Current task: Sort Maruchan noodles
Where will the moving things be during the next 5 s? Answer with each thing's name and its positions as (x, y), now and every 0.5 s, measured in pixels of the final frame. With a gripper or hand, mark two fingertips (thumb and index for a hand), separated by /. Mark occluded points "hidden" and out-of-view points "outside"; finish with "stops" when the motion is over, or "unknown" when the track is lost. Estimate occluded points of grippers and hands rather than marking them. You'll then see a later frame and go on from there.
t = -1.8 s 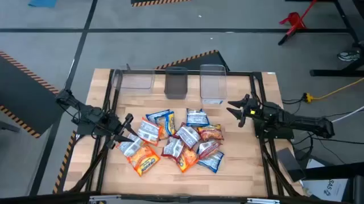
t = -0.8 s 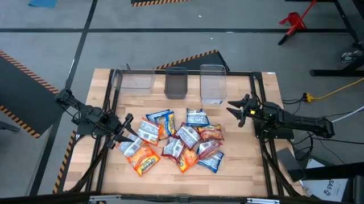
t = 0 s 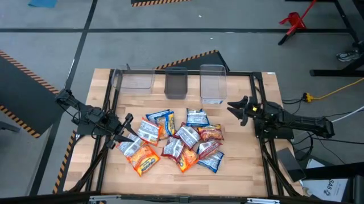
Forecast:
robot's left gripper: (138, 137)/(135, 142) (141, 129)/(139, 135) (132, 114)/(129, 119) (113, 95)/(109, 99) (122, 86)/(120, 90) (138, 111)/(137, 116) (146, 102)/(148, 107) (145, 86)/(147, 92) (154, 109)/(152, 117) (145, 115)/(145, 126) (147, 116)/(146, 125)
robot's right gripper: (227, 108)/(228, 104) (230, 100)/(229, 100) (235, 95)/(233, 95) (239, 93)/(237, 92) (238, 92)/(237, 90) (233, 95)/(233, 94) (231, 98)/(232, 96) (246, 83)/(249, 78) (231, 92)/(233, 85) (223, 100)/(228, 89) (217, 108)/(222, 96)

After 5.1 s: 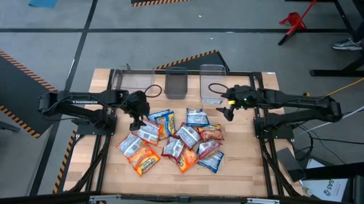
orange noodle packet with white label: (148, 131) (148, 132) (149, 130) (150, 128) (158, 110) (169, 86) (174, 78) (176, 78) (176, 80) stops
robot's left gripper: (148, 116)/(147, 125) (147, 121)/(145, 129) (146, 123)/(146, 126) (148, 124)/(148, 124) (154, 114)/(154, 114) (165, 87)/(165, 87) (174, 74)/(174, 74) (177, 78)/(177, 78) (174, 77)/(177, 77) (175, 72)/(176, 72) (171, 76)/(171, 76)

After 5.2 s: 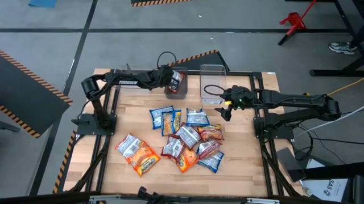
human hand: outside outside outside outside outside outside outside (188, 196)/(190, 189) (186, 194)/(187, 187) (184, 192)/(183, 185) (182, 189)/(180, 182)
robot's left gripper: (170, 79)/(170, 79) (172, 75)/(172, 75) (158, 50)/(158, 50) (146, 53)/(146, 53) (145, 54)/(145, 54) (145, 54)/(145, 54) (145, 54)/(145, 54) (143, 54)/(143, 54) (144, 57)/(144, 57) stops
robot's right gripper: (215, 109)/(220, 97) (205, 98)/(212, 86) (180, 82)/(183, 78) (172, 79)/(172, 78) (174, 84)/(174, 84) (173, 75)/(173, 75) (172, 75)/(172, 75) (175, 81)/(175, 81) (169, 72)/(169, 72) (171, 79)/(171, 79) (171, 76)/(171, 76)

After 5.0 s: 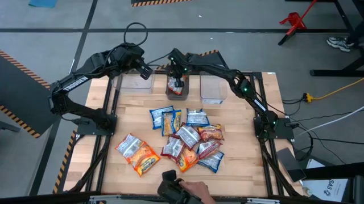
human hand: (182, 189)/(180, 182) (182, 192)/(180, 185) (183, 189)/(181, 182) (183, 185)/(182, 178) (185, 180)/(184, 173) (186, 187)/(186, 180) (188, 191)/(189, 185) (191, 190)/(191, 184) (192, 189)/(192, 183) outside outside
robot's left gripper: (143, 58)/(143, 58) (143, 59)/(143, 59) (143, 59)/(143, 59) (143, 58)/(143, 58) (141, 57)/(141, 57) (142, 59)/(142, 59) (142, 60)/(142, 60) (143, 61)/(143, 61) (143, 61)/(143, 61) (148, 72)/(148, 72) (145, 119)/(145, 120)
robot's right gripper: (171, 76)/(171, 76) (171, 84)/(171, 84) (170, 80)/(170, 80) (171, 80)/(171, 80) (173, 75)/(173, 75) (172, 75)/(172, 75) (174, 84)/(174, 84) (184, 86)/(184, 86) (179, 86)/(179, 86) (185, 69)/(185, 69) (213, 58)/(213, 57)

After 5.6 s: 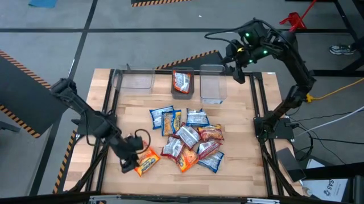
orange Maruchan logo packet: (143, 159) (142, 159) (139, 159) (137, 159) (138, 160) (138, 160) (141, 159) (144, 158) (148, 154) (158, 141) (170, 106)
robot's left gripper: (139, 160)/(139, 166) (135, 159)/(135, 167) (132, 156)/(133, 165) (129, 157)/(130, 166) (126, 154)/(126, 163) (126, 157)/(126, 165) (127, 160)/(127, 168) (133, 163)/(133, 164) (145, 162)/(145, 162) (153, 143)/(153, 143) (163, 108)/(163, 108)
robot's right gripper: (220, 74)/(220, 65) (218, 80)/(218, 71) (218, 80)/(217, 71) (217, 80)/(217, 71) (217, 80)/(217, 71) (217, 79)/(217, 71) (217, 79)/(217, 71) (218, 80)/(218, 72) (216, 74)/(216, 65) (212, 70)/(213, 61) (212, 69)/(214, 60)

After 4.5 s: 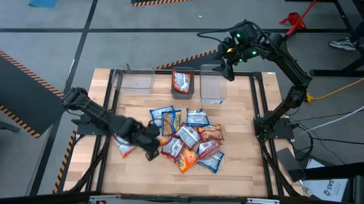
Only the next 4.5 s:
orange Maruchan logo packet: (158, 141) (170, 106) (175, 96) (179, 92) (183, 88) (184, 87) (183, 88) stops
robot's left gripper: (153, 143)/(153, 143) (163, 108)/(163, 108) (179, 72)/(179, 72) (183, 83)/(183, 83) (184, 88)/(184, 88) (183, 92)/(185, 94) (184, 89)/(185, 91) (178, 79)/(180, 80) (176, 87)/(176, 87) (179, 96)/(179, 96)
robot's right gripper: (212, 70)/(213, 61) (212, 69)/(214, 60) (212, 68)/(214, 60) (212, 68)/(214, 60) (212, 68)/(214, 60) (212, 68)/(214, 60) (212, 69)/(214, 60) (196, 78)/(199, 71) (189, 84)/(191, 81) (188, 81)/(189, 79)

